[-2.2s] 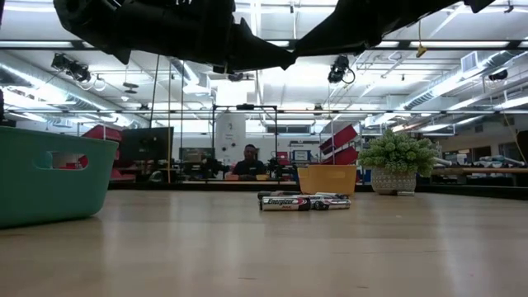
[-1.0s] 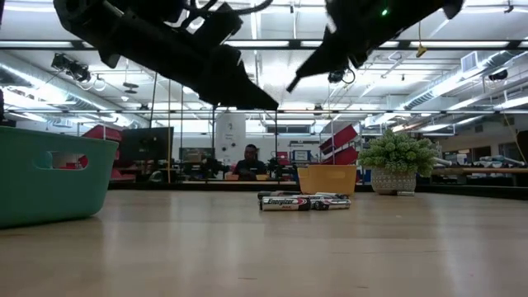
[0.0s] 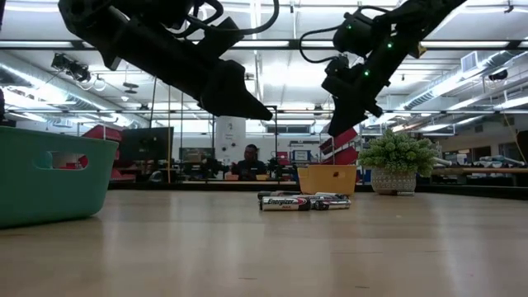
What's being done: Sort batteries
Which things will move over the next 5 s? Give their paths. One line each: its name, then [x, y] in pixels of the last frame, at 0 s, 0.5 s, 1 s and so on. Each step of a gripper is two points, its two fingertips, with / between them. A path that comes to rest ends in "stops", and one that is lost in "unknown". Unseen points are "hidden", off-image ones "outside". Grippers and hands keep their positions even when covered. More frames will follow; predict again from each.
black and silver battery: [271, 196] [271, 196] [271, 196] [271, 196] [271, 196] [272, 188] [286, 144] [308, 80] [300, 40] [295, 8] [299, 6]
robot's left gripper: [262, 113]/[270, 116] [263, 137]/[260, 143] [265, 175]/[257, 180] [267, 195]/[260, 200] [258, 204]/[256, 206] [260, 199]/[259, 200] [287, 147]/[287, 148] [295, 69]/[295, 69] [283, 28]/[283, 27] [290, 14]/[290, 14] [302, 4]/[302, 3]
robot's right gripper: [329, 134]/[332, 135] [314, 122]/[316, 123] [312, 111]/[313, 114] [312, 109]/[313, 111] [312, 108]/[313, 111] [317, 121]/[318, 122] [314, 117]/[315, 119] [305, 19]/[305, 22] outside outside outside

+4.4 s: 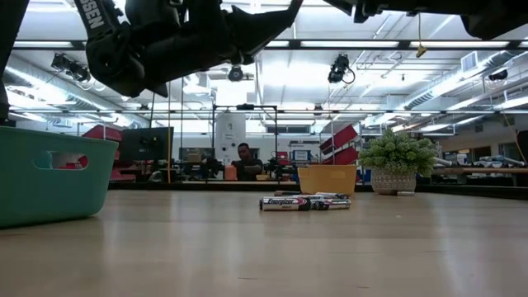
robot's left gripper: [291, 16]/[291, 15] [301, 7]/[302, 7] [302, 4]/[303, 3] [306, 38]/[309, 33] [289, 110]/[296, 109] [285, 113]/[292, 113] [279, 131]/[285, 134] [283, 153]/[279, 156] [284, 176]/[283, 179] [289, 195]/[288, 199] [287, 199]/[285, 203]
robot's right gripper: outside outside outside outside [320, 95]/[322, 95] [320, 128]/[325, 130] [311, 117]/[315, 118] [307, 88]/[310, 91] [307, 88]/[310, 91] [308, 89]/[310, 92] [309, 92]/[312, 95]

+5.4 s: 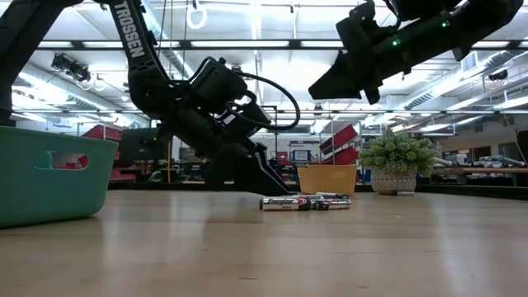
black and copper battery: [283, 196] [273, 197] [273, 198] [272, 198] [274, 198] [276, 198] [277, 198] [278, 197] [278, 197] [278, 197] [282, 180]
robot's left gripper: [288, 195]/[285, 199] [285, 178]/[282, 179] [255, 198]/[248, 200] [259, 195]/[254, 199] [259, 194]/[257, 197] [256, 197]/[256, 198] [270, 183]/[269, 184] [276, 177]/[272, 180] [279, 189]/[271, 197] [272, 202]/[267, 207] [269, 201]/[268, 201]
robot's right gripper: [309, 92]/[312, 96] [310, 93]/[312, 96] [310, 94]/[313, 97] [310, 93]/[312, 96] [310, 93]/[312, 96] [310, 93]/[312, 96] [310, 93]/[313, 96] [310, 93]/[313, 96] [310, 91]/[313, 95] [310, 90]/[313, 94] [305, 73]/[307, 77]

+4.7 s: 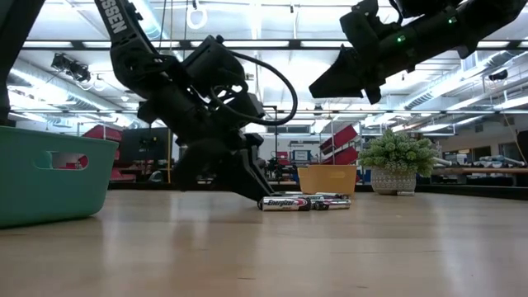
black and copper battery: [278, 197] [285, 169] [293, 136] [304, 88] [307, 72] [307, 67] [307, 67] [306, 73] [318, 105] [330, 137] hidden
robot's left gripper: [268, 205]/[267, 206] [268, 191]/[268, 191] [284, 130]/[284, 130] [295, 91]/[295, 91] [300, 73]/[300, 73] [301, 67]/[301, 67] [301, 66]/[302, 66] [290, 90]/[295, 91] [264, 114]/[272, 121] [260, 120]/[269, 126] [261, 120]/[270, 126]
robot's right gripper: [310, 90]/[313, 94] [305, 70]/[307, 74] [315, 62]/[315, 64] [321, 66]/[322, 69] [319, 64]/[321, 69] [313, 61]/[316, 66] [312, 62]/[314, 65] [312, 68]/[313, 69] [319, 112]/[320, 112] [339, 140]/[340, 140] [333, 137]/[338, 138]

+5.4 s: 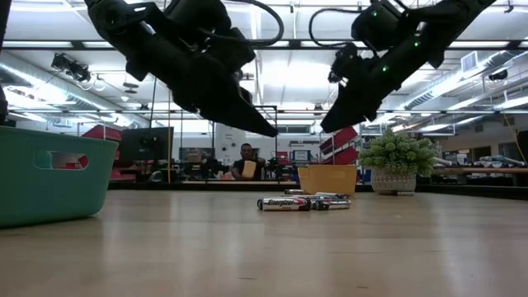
robot's left gripper: [274, 133]/[270, 130] [262, 149]/[257, 145] [272, 184]/[271, 186] [264, 199]/[264, 204] [261, 201]/[258, 208] [261, 201]/[259, 207] [265, 198]/[263, 203] [265, 197]/[265, 197] [264, 198]/[264, 198] [264, 197]/[262, 202] [255, 203]/[254, 208]
robot's right gripper: [322, 126]/[325, 130] [336, 104]/[334, 108] [335, 100]/[334, 103] [335, 99]/[334, 103] [334, 100]/[333, 103] [330, 108]/[331, 109] stops

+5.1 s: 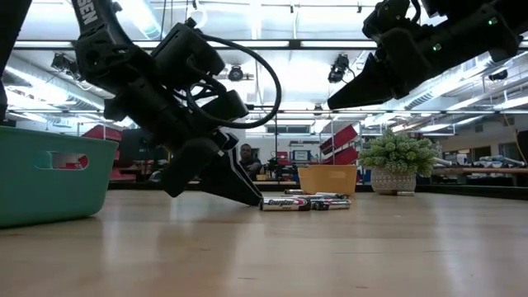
silver battery with black end: [332, 196] [332, 196] [332, 196] [332, 196] [332, 196] [332, 196] [332, 196] [338, 196] [346, 196] [353, 194] [357, 194]
robot's left gripper: [255, 203]/[253, 208] [249, 207]/[249, 207] [253, 202]/[253, 202] [264, 167]/[264, 167] [271, 160]/[272, 159] [282, 174]/[287, 172] [273, 195]/[281, 197] [266, 197]/[272, 201] [284, 178]/[284, 185] [277, 184]/[278, 193] [274, 189]/[274, 198]
robot's right gripper: [329, 104]/[330, 106] [329, 104]/[330, 106] [329, 104]/[330, 106] [328, 103]/[329, 105] [327, 102]/[329, 104] [327, 101]/[329, 104] [327, 101]/[329, 104] [327, 101]/[329, 104] [327, 101]/[329, 104] [335, 139]/[333, 141] [348, 192]/[346, 189]

